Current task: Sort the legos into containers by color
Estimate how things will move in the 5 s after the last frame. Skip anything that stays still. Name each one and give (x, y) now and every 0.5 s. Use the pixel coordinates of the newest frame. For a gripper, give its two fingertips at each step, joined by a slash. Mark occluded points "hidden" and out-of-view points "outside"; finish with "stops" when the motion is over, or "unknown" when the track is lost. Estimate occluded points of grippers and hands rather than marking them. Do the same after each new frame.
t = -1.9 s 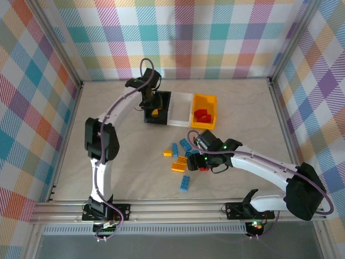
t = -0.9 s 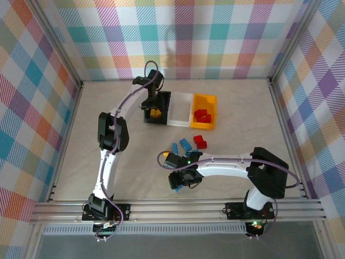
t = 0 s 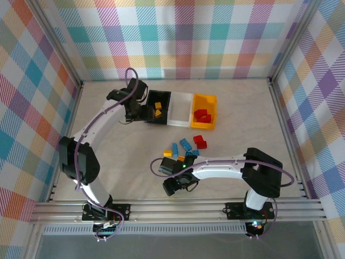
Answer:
small yellow brick: (168, 153) (168, 153) (168, 153) (168, 153) hidden hidden hidden hidden hidden (157, 112) (158, 115)
robot's left gripper: (136, 118)/(149, 117) (132, 129)/(145, 128) (135, 145)/(149, 145) (143, 157)/(157, 158) (156, 156)/(169, 157) (162, 154)/(174, 155) (163, 152)/(173, 153) (158, 149)/(166, 150) (149, 104)/(157, 104) (150, 106)/(158, 106) (149, 109)/(159, 109)
robot's right gripper: (170, 190)/(185, 182) (173, 189)/(183, 182) (174, 140)/(185, 137) (175, 113)/(185, 111) (173, 110)/(186, 108) (176, 112)/(190, 110) (182, 116)/(196, 114) (188, 129)/(203, 128) (197, 165)/(212, 163) (199, 174)/(214, 172) (199, 172)/(212, 170)

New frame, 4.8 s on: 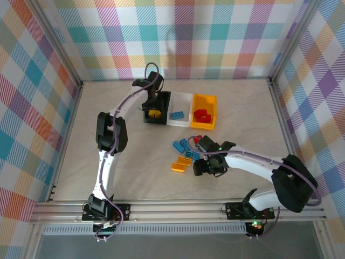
red brick: hidden hidden (202, 167) (203, 167) (204, 166) (204, 150) (203, 130) (203, 113) stops
curved yellow brick: (178, 167) (178, 167) (178, 167) (178, 167) (178, 167) (178, 167) (178, 167) (179, 167) (180, 168) (177, 168) (173, 174)
robot's left gripper: (149, 109)/(158, 109) (149, 109)/(160, 109) (145, 108)/(157, 107) (144, 117)/(155, 116) (144, 120)/(155, 119) (146, 129)/(158, 128) (151, 152)/(164, 153) (164, 161)/(179, 164) (172, 162)/(186, 167) (175, 164)/(182, 166) (167, 154)/(172, 155)
robot's right gripper: (198, 172)/(212, 170) (200, 172)/(212, 170) (195, 164)/(206, 162) (196, 166)/(207, 164) (199, 165)/(206, 164) (199, 141)/(207, 140) (197, 109)/(205, 108) (198, 112)/(209, 112) (204, 132)/(217, 133) (204, 139)/(218, 140) (197, 152)/(210, 151)

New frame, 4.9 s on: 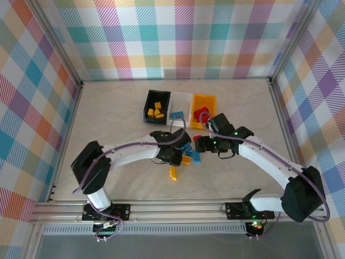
curved yellow brick: (173, 173) (172, 175) (172, 175) (172, 176) (171, 178) (167, 166) (159, 138) (155, 113) (156, 112) hidden (155, 110)
long blue brick: (196, 156) hidden hidden hidden (199, 155) (201, 157) (198, 148) (187, 121) (177, 112) hidden (179, 106)
robot's left gripper: (171, 160)/(176, 161) (158, 152)/(169, 154) (163, 168)/(177, 170) (166, 173)/(178, 174) (169, 175)/(175, 175) (166, 171)/(170, 171) (156, 119)/(160, 119) (151, 107)/(157, 107) (145, 111)/(157, 109) (154, 136)/(169, 136) (168, 149)/(185, 153)
robot's right gripper: (198, 147)/(212, 147) (192, 162)/(205, 160) (195, 162)/(205, 159) (198, 161)/(204, 159) (194, 157)/(205, 154) (195, 154)/(201, 152) (198, 155)/(205, 153) (183, 119)/(190, 118) (174, 106)/(179, 105) (172, 110)/(180, 109) (185, 106)/(197, 106)

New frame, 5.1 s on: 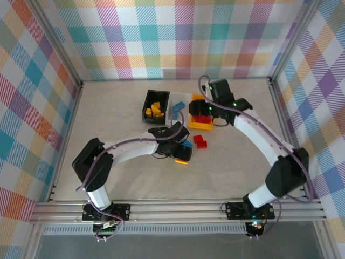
robot's left gripper: (170, 152)/(187, 156) (173, 156)/(189, 160) (178, 157)/(186, 159) (173, 152)/(179, 153) (163, 150)/(180, 152) (168, 156)/(184, 161) (173, 157)/(187, 162) (173, 157)/(188, 162) (176, 157)/(193, 163) (177, 159)/(192, 165) (178, 159)/(188, 163)
robot's right gripper: (191, 109)/(205, 108) (203, 134)/(218, 134) (204, 135)/(218, 136) (203, 137)/(217, 138) (201, 145)/(215, 146) (204, 144)/(218, 145) (204, 144)/(218, 145) (204, 145)/(218, 146) (205, 148)/(219, 149) stops

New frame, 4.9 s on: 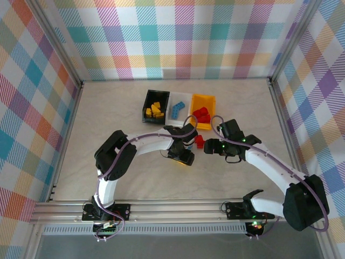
long yellow brick: (182, 161) (170, 148) (160, 122) (157, 108) stops
red brick: (202, 145) (202, 145) (202, 145) (202, 145) (202, 145) (202, 145) hidden (202, 115) (201, 117) (198, 114) (197, 113)
small square blue brick: hidden (185, 152) (185, 152) (185, 152) (185, 152) (185, 152) (185, 152) (185, 152) (185, 152) (192, 159) (195, 161)
robot's left gripper: (178, 159)/(188, 163) (170, 154)/(180, 157) (152, 117)/(163, 117) (151, 104)/(161, 104) (148, 105)/(161, 104) (146, 100)/(163, 99) (149, 130)/(167, 132) (162, 148)/(180, 150) (164, 148)/(180, 149) (167, 147)/(180, 147) (167, 146)/(174, 146)
robot's right gripper: (207, 148)/(221, 149) (206, 147)/(221, 148) (203, 147)/(216, 148) (200, 145)/(213, 146) (196, 146)/(209, 146) (197, 144)/(205, 143) (200, 137)/(209, 136) (198, 109)/(206, 109) (195, 112)/(207, 112) (199, 118)/(212, 118) (200, 126)/(212, 127)

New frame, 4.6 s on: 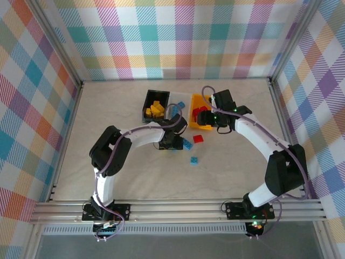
long blue brick: (174, 146) (170, 145) (168, 145) hidden hidden hidden (177, 112) (181, 116) (181, 116) (181, 116) hidden
small square blue brick: (194, 160) (195, 161) (195, 162) (195, 162) (195, 162) hidden hidden hidden hidden (183, 116) (183, 115)
robot's left gripper: (166, 147)/(178, 147) (167, 146)/(172, 147) (164, 146)/(169, 146) (149, 121)/(154, 121) (151, 109)/(155, 109) (157, 104)/(162, 104) (174, 105)/(179, 105) (170, 105)/(182, 104) (151, 118)/(165, 117) (161, 137)/(177, 138) (172, 144)/(188, 148)
robot's right gripper: (200, 120)/(212, 121) (199, 128)/(211, 128) (196, 137)/(209, 137) (188, 158)/(202, 156) (190, 163)/(201, 161) (192, 163)/(199, 162) (191, 153)/(198, 152) (192, 116)/(198, 116) (175, 103)/(181, 102) (174, 105)/(184, 105) (196, 122)/(209, 122)

